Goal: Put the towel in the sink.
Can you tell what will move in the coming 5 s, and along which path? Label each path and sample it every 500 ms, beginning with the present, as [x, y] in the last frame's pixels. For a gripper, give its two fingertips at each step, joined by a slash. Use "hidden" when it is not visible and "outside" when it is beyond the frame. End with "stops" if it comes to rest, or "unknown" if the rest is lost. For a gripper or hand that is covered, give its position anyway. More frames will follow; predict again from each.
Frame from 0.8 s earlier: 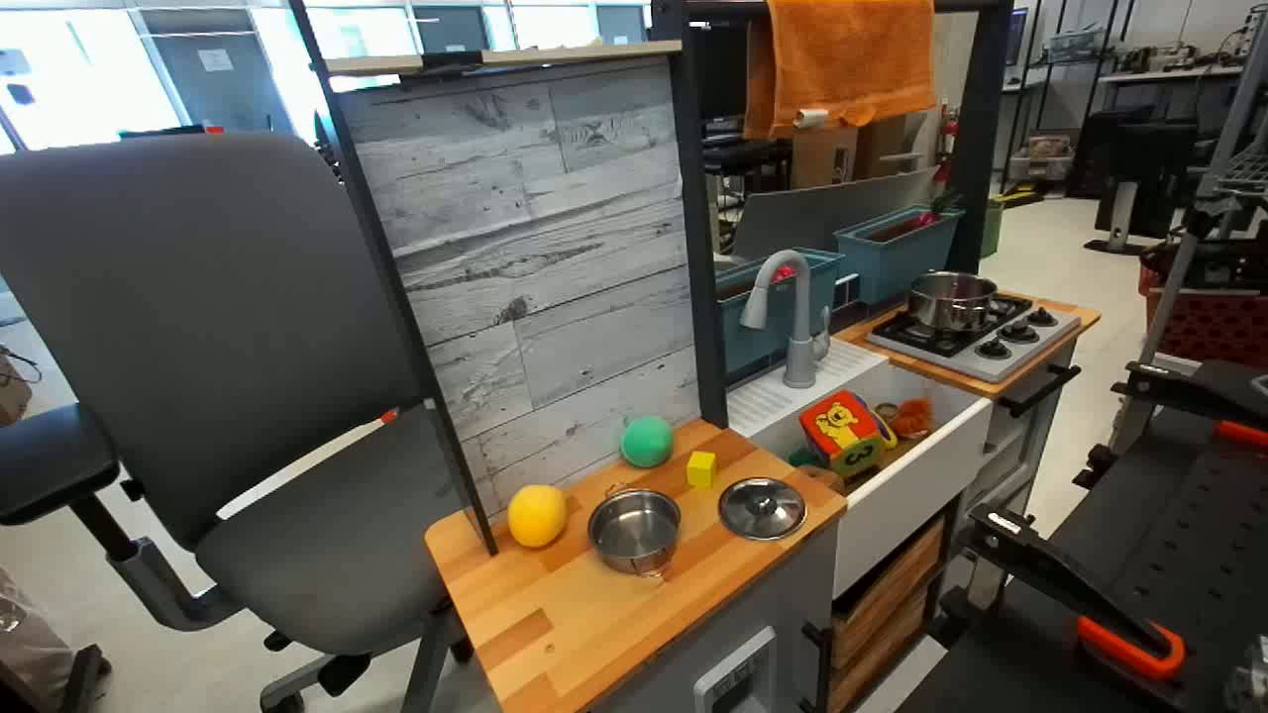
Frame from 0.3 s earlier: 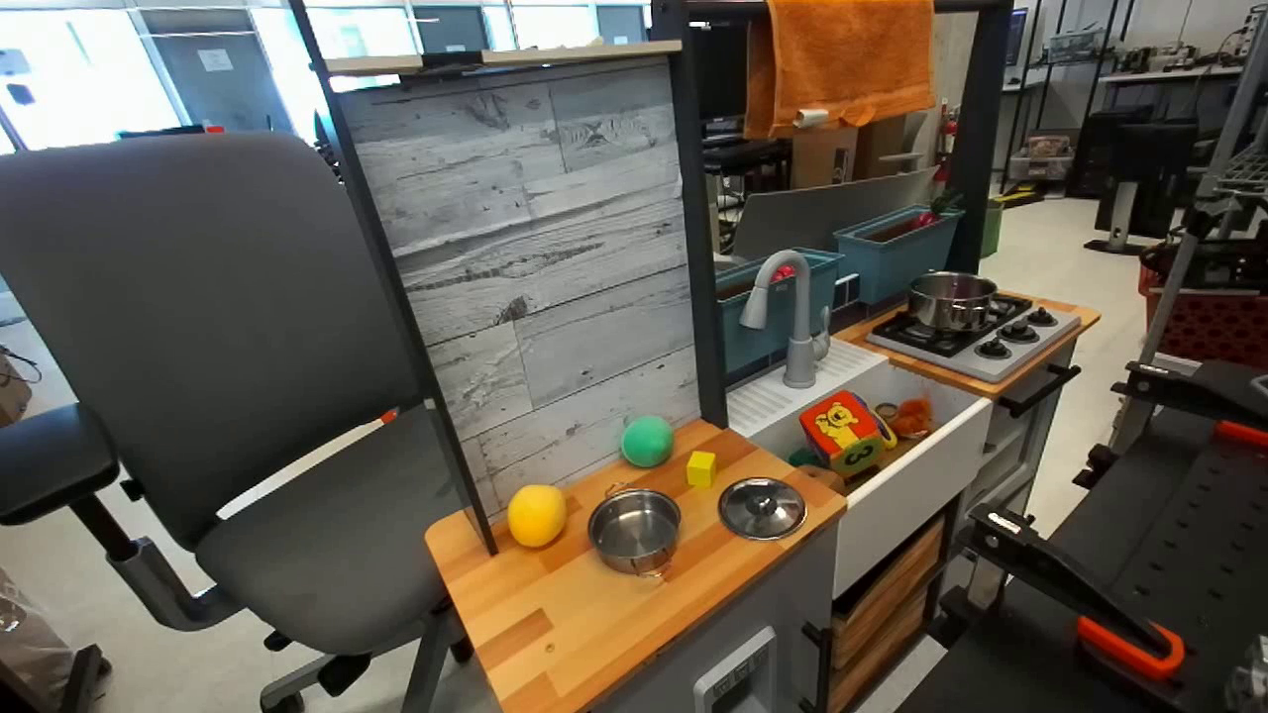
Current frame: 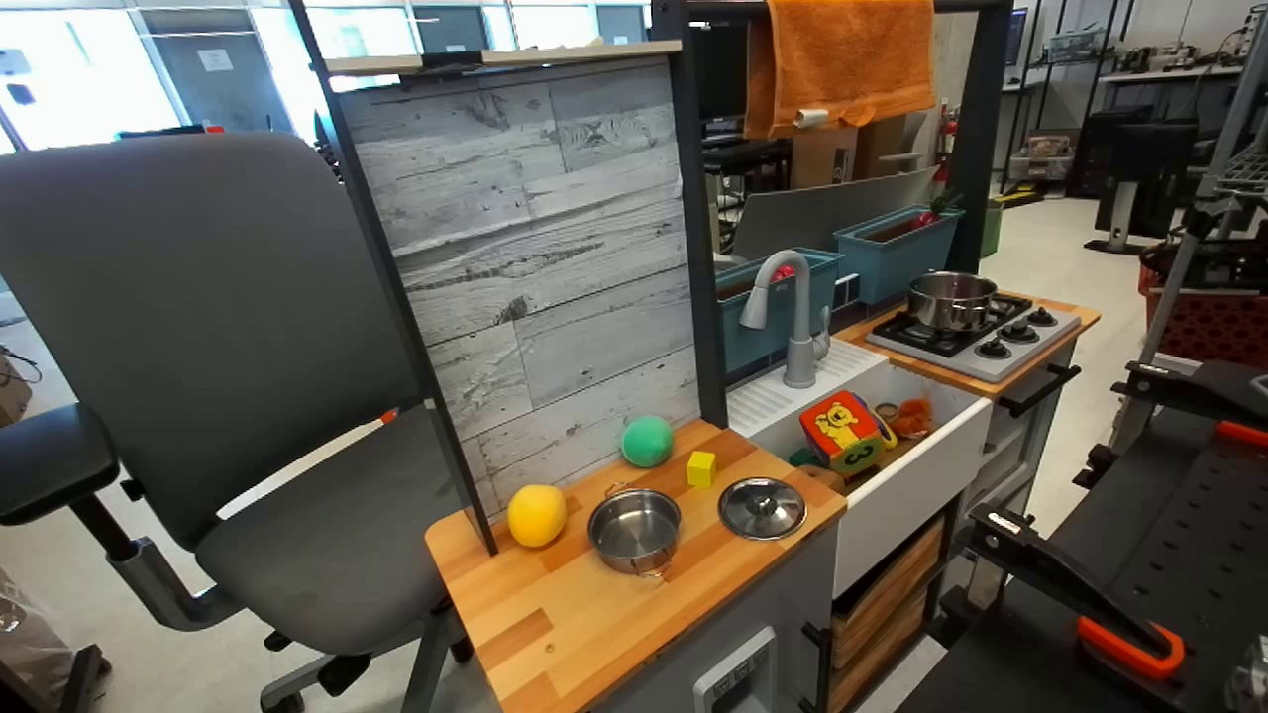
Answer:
gripper: outside outside outside outside outside outside outside outside [880, 10]/outside [860, 23]/[814, 10] [837, 17]/[831, 16]

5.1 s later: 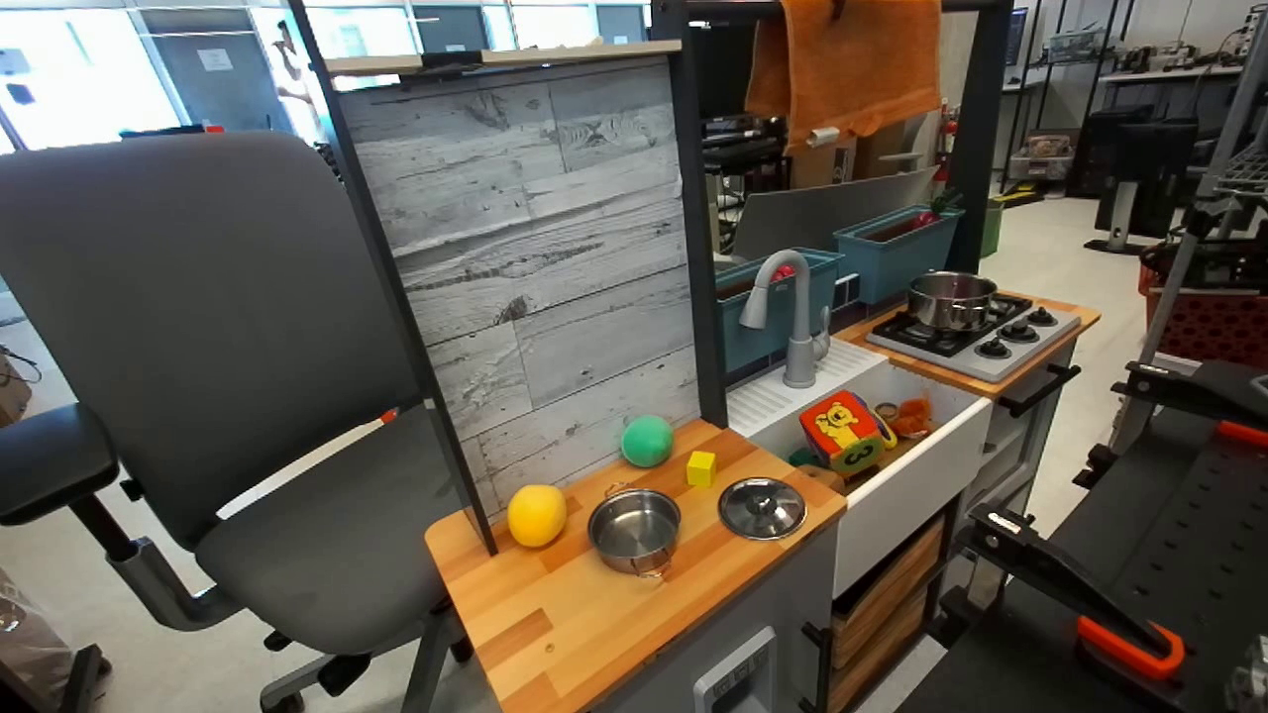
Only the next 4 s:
orange towel: [848, 67] [853, 59] [1039, 144] [1022, 160] [963, 199] [938, 251] [915, 281] [902, 360] [901, 366]
gripper: [836, 17]/[833, 16] [874, 2]/[872, 2] [1034, 36]/[1031, 36] [1057, 41]/[1055, 41] [978, 98]/[976, 99] [935, 173]/[933, 174] [924, 207]/[922, 208] [936, 202]/[913, 208] [953, 191]/[896, 207]

